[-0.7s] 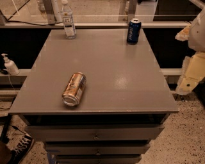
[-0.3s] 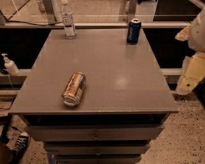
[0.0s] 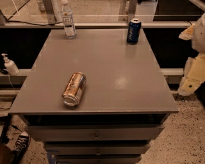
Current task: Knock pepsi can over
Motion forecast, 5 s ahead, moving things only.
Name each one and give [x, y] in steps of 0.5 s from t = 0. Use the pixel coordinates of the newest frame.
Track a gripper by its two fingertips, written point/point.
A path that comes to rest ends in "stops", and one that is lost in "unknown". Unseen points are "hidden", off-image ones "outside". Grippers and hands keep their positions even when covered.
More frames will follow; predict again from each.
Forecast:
robot gripper: [183, 94]/[180, 37] [176, 80]/[184, 27] [168, 68]/[181, 24] [157, 56]/[175, 25] [151, 51]/[171, 25] [146, 48]/[167, 25] [141, 45]/[163, 26] [134, 42]/[155, 27] [129, 40]/[147, 26] [124, 37]/[140, 24] [121, 34]/[134, 22]

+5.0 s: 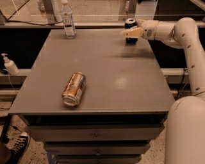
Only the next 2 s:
blue pepsi can: [131, 31] [116, 39] [110, 42] stops
robot gripper: [121, 34]/[134, 22] [120, 33]/[130, 22] [121, 34]/[131, 22] [123, 36]/[134, 22] [125, 38]/[136, 22]

